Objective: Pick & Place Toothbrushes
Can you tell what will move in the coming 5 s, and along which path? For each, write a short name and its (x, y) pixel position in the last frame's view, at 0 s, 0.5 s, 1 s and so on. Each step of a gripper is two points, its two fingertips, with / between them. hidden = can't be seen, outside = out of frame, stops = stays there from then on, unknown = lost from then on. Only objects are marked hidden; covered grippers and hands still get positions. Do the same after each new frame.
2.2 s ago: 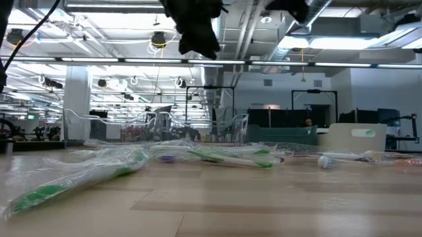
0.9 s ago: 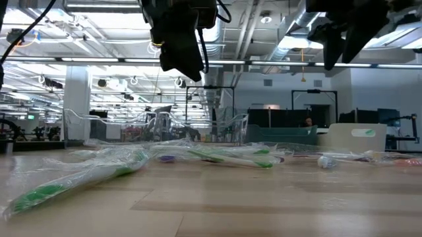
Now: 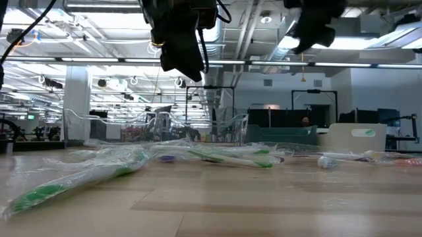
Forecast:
wrapped maroon and white toothbrush: (332, 156) (332, 156) (332, 156) (332, 156) (332, 156) (332, 156) (332, 156) (326, 150) (311, 136) (295, 122) (251, 67)
robot's left gripper: (198, 80)/(200, 70) (194, 50)/(197, 38) (186, 12)/outside (196, 25)/(198, 15) (214, 36)/(218, 26) (218, 40)/(223, 31) (218, 39)/(223, 30) (219, 38)/(224, 29) (220, 37)/(225, 28) (223, 29)/(227, 18) (227, 16)/(227, 3)
robot's right gripper: (291, 41)/(293, 55) (272, 48)/(275, 61) (268, 62)/(278, 78) (303, 82)/(311, 91) (333, 107)/(333, 116) (342, 132)/(340, 138) (351, 157)/(348, 160) (351, 175)/(349, 174) (354, 166)/(354, 166) (344, 131)/(343, 131) (286, 76)/(286, 76)

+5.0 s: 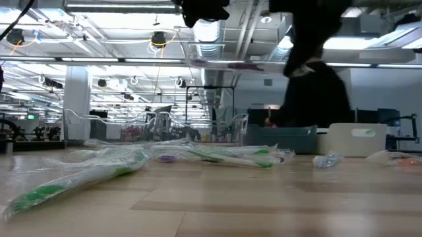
wrapped maroon and white toothbrush: (251, 67) (211, 50) (211, 51) (211, 51) (208, 52) (201, 56) (187, 61) (162, 67) (135, 94) (117, 123) (110, 137)
robot's left gripper: (227, 16)/(227, 3) (219, 46)/(217, 33) (208, 58)/(205, 48) (207, 65)/(204, 57) (205, 61)/(205, 60) (198, 65)/(197, 64) (182, 80)/(182, 79) (164, 67)/(164, 67) (132, 110)/(132, 110) (120, 128)/(121, 128) (115, 130)/(120, 130)
robot's right gripper: (286, 76)/(286, 76) (253, 56)/(253, 57) (253, 56)/(253, 57) (253, 56)/(253, 57) (253, 56)/(253, 57) (241, 39)/(241, 43) (244, 24)/(243, 32) (276, 33)/(276, 41) outside outside outside/(260, 1)

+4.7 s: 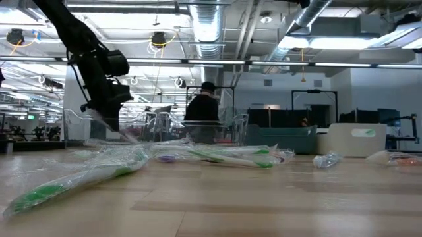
wrapped maroon and white toothbrush: (113, 128) (108, 144) stops
robot's left gripper: (115, 131)/(118, 131) (119, 125)/(126, 124) (149, 78)/(156, 73) (166, 64)/(171, 56) (172, 57)/(175, 47) (174, 78)/(175, 69) (174, 90)/(175, 81) (174, 89)/(175, 80) (176, 87)/(177, 79) (179, 85)/(181, 76) (181, 83)/(186, 73)
robot's right gripper: outside outside/(259, 1) outside outside outside outside/(249, 15) (300, 47)/(297, 62) (375, 88)/(353, 92) (387, 94)/(361, 100) (361, 116)/(330, 115) (359, 146)/(327, 140)

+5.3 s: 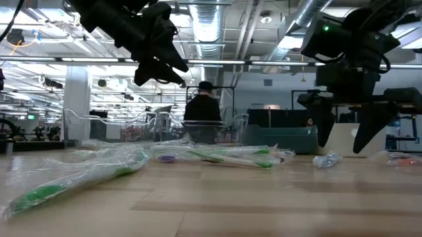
wrapped blue and white toothbrush: (327, 161) (327, 161) (328, 161) (321, 151) (314, 142) (290, 93) (290, 105) (276, 109) (274, 114) (277, 119) (277, 119)
robot's left gripper: (182, 82)/(187, 71) (183, 80)/(188, 69) (184, 79)/(188, 68) (184, 79)/(189, 67) (184, 77)/(188, 65) (186, 76)/(190, 64) (195, 68)/(199, 56) (195, 69)/(200, 58) stops
robot's right gripper: (353, 152)/(321, 147) (347, 152)/(322, 149) (347, 161)/(320, 160) (343, 162)/(333, 162) (330, 145)/(330, 145) (297, 87)/(297, 88) (297, 102)/(297, 102) (277, 110)/(277, 110) (277, 114)/(277, 114) (279, 120)/(279, 120) (279, 120)/(279, 120)

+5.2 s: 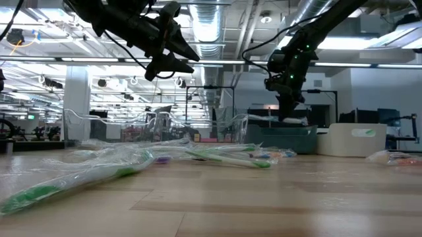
wrapped blue and white toothbrush: (277, 119) (283, 129) (286, 132) hidden hidden hidden hidden hidden hidden hidden hidden
robot's left gripper: (194, 71)/(199, 61) (194, 71)/(199, 61) (193, 72)/(199, 62) (193, 72)/(199, 62) (194, 72)/(199, 62) (195, 68)/(199, 57) (193, 62)/(195, 48) (193, 69)/(196, 57) (192, 74)/(197, 63) stops
robot's right gripper: (280, 120)/(280, 120) (285, 134)/(285, 134) (286, 134)/(287, 134) (286, 131)/(288, 131) (282, 107)/(285, 107) (270, 80)/(271, 82) (262, 91)/(257, 92) (271, 114)/(262, 113) (297, 126)/(287, 127) (314, 126)/(303, 127) (301, 121)/(290, 122)

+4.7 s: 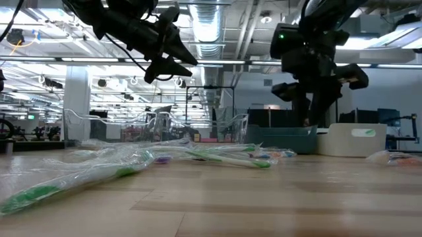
robot's right gripper: (309, 124)/(298, 125) (293, 119)/(283, 120) (275, 114)/(266, 113) (269, 122)/(260, 121) (265, 140)/(257, 140) (260, 141)/(254, 140) (266, 145)/(260, 144) (265, 145)/(259, 144) (268, 149)/(262, 149) (265, 148)/(259, 147) (268, 156)/(260, 156)

